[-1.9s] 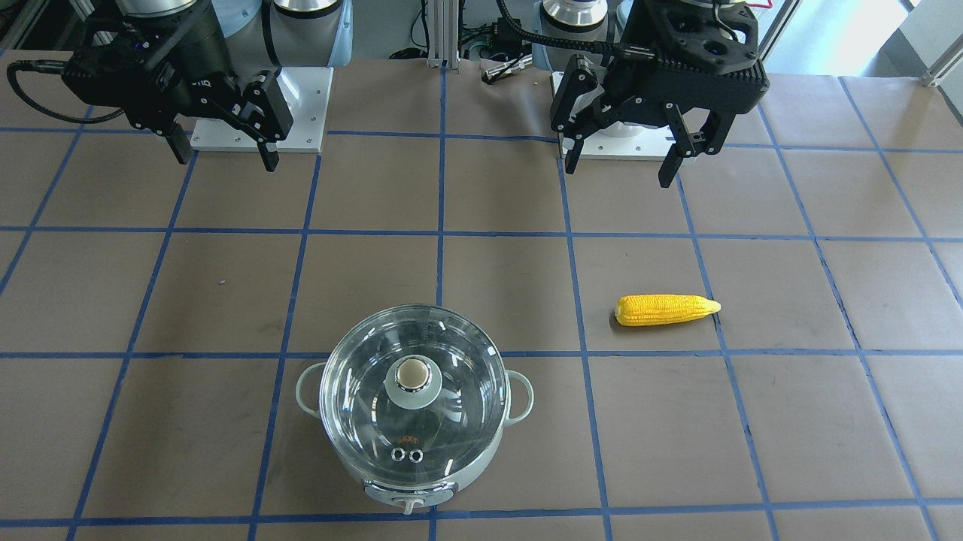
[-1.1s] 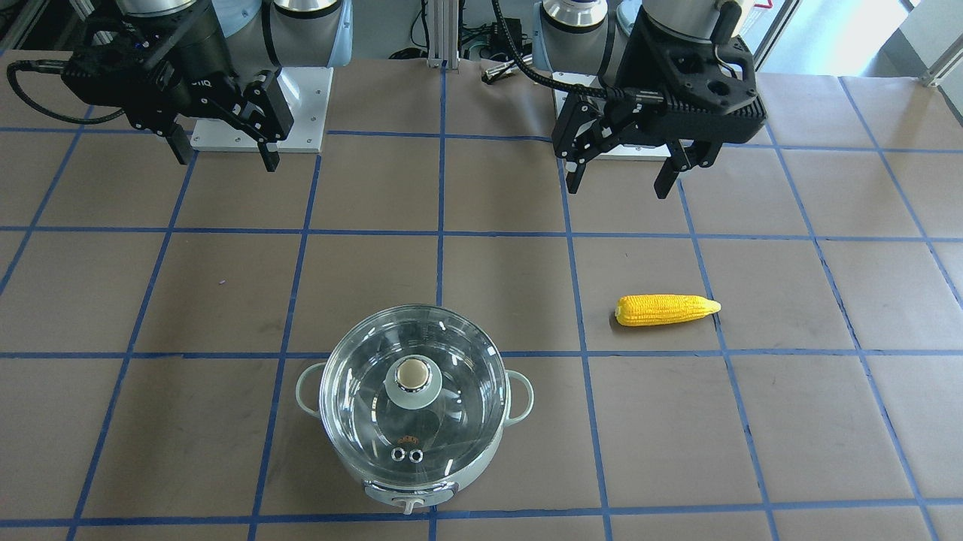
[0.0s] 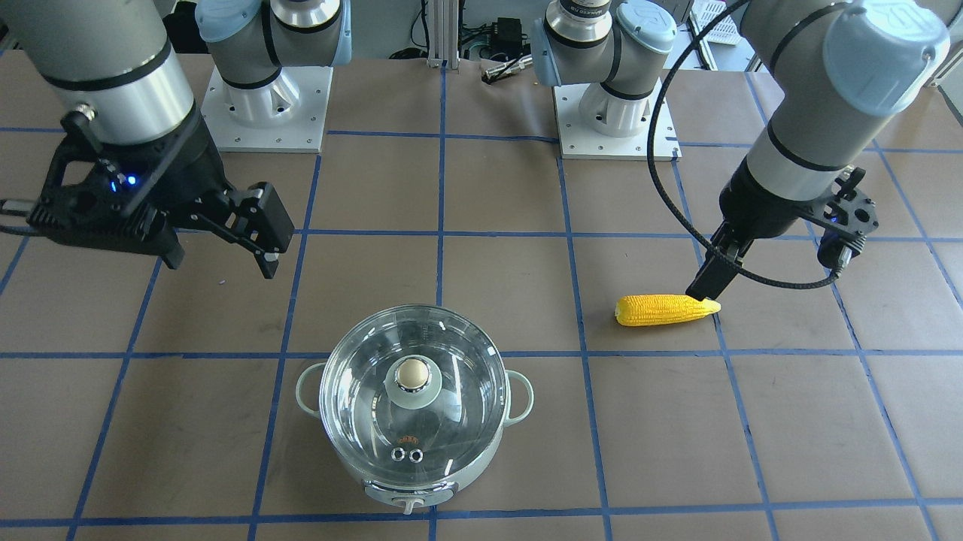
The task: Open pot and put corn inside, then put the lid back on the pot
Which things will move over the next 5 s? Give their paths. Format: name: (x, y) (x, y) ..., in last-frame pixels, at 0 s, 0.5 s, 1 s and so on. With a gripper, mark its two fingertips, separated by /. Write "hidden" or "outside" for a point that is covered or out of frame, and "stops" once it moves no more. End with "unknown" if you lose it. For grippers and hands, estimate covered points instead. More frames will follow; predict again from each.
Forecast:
glass pot lid: (414, 389) (414, 389) (414, 389) (414, 389) (414, 389) (414, 390) (401, 379) (333, 314) (265, 250) (215, 203) (215, 203)
yellow corn cob: (667, 310) (667, 310) (667, 310) (667, 310) (667, 310) (667, 311) (664, 313) (639, 313) (615, 313) (575, 323) (494, 361)
robot's left gripper: (716, 245)/(693, 293) (681, 252)/(679, 306) (686, 275)/(695, 326) (668, 288)/(685, 334) (659, 287)/(676, 331) (651, 301)/(660, 327) (671, 295)/(679, 318) (684, 298)/(691, 317) (616, 297)/(620, 318) (511, 331)/(512, 353) (437, 372)/(436, 394)
robot's right gripper: (271, 267)/(184, 257) (352, 381)/(273, 363) (444, 406)/(371, 391) (444, 395)/(374, 387) (445, 391)/(382, 385) (433, 392)/(396, 390) (407, 358)/(367, 355) (275, 232)/(230, 231) (233, 194)/(188, 193) stops

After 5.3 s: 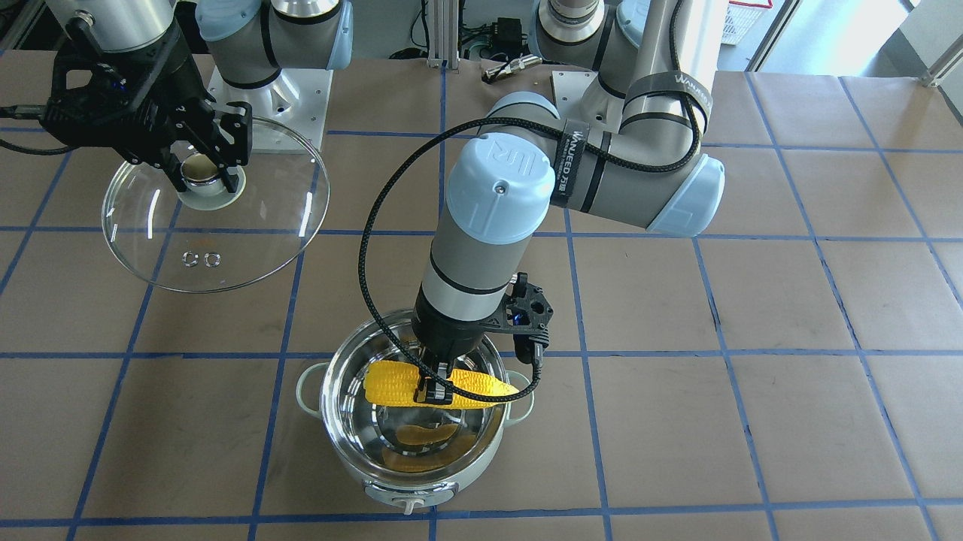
glass pot lid: (215, 203) (216, 203) (216, 203) (217, 203) (217, 203) (219, 218) (233, 244) (301, 312) (343, 348) (377, 371) (411, 394)
yellow corn cob: (439, 386) (436, 387) (432, 388) (429, 390) (432, 397) (423, 404) (415, 409) stops
robot's left gripper: (424, 380)/(424, 402) (421, 383)/(420, 404) (420, 385)/(420, 406) (415, 381)/(415, 404) (426, 368)/(425, 418) (432, 342)/(431, 404) (511, 309)/(518, 373) (673, 305)/(678, 370) (746, 268)/(737, 327) (734, 246)/(691, 290) (690, 218)/(624, 238)
robot's right gripper: (234, 193)/(190, 192) (235, 193)/(191, 192) (236, 192)/(191, 192) (236, 192)/(191, 192) (236, 193)/(191, 192) (236, 193)/(192, 192) (248, 232)/(203, 231) (357, 325)/(313, 323) (447, 371)/(408, 368) (440, 389)/(401, 386) (438, 393)/(400, 391)

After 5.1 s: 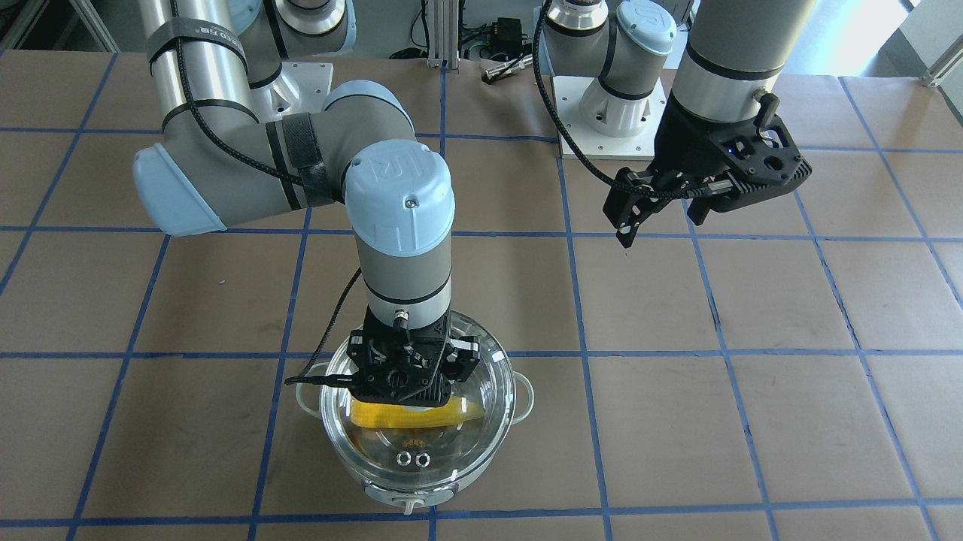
robot's left gripper: (690, 214)/(623, 231) (685, 215)/(612, 220) (680, 224)/(606, 222) (680, 231)/(605, 223) (681, 232)/(606, 224) (684, 233)/(609, 225) (685, 232)/(610, 225) (683, 237)/(608, 231) stops

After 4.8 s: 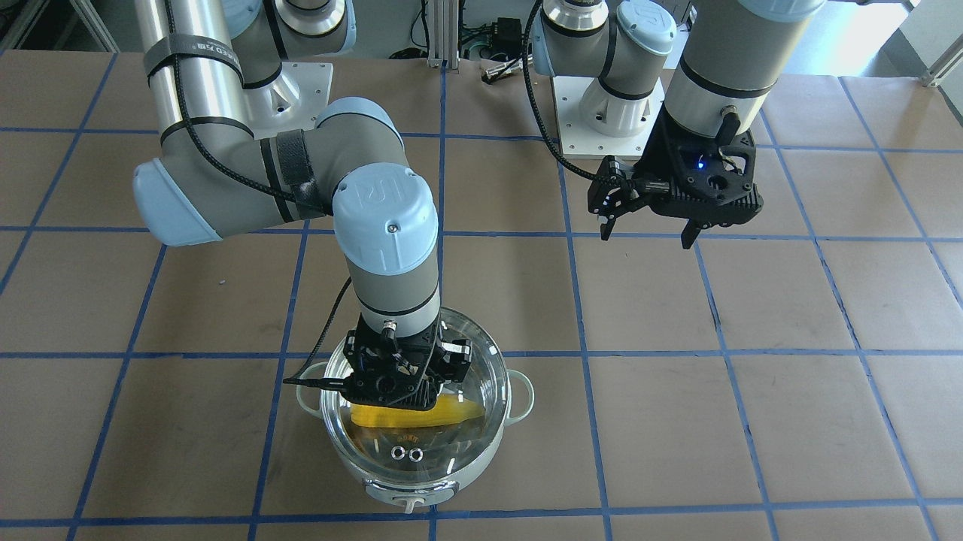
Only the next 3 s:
robot's right gripper: (435, 391)/(395, 387) (448, 384)/(379, 378) (398, 317)/(323, 313) (302, 203)/(224, 201) (280, 196)/(200, 194) stops

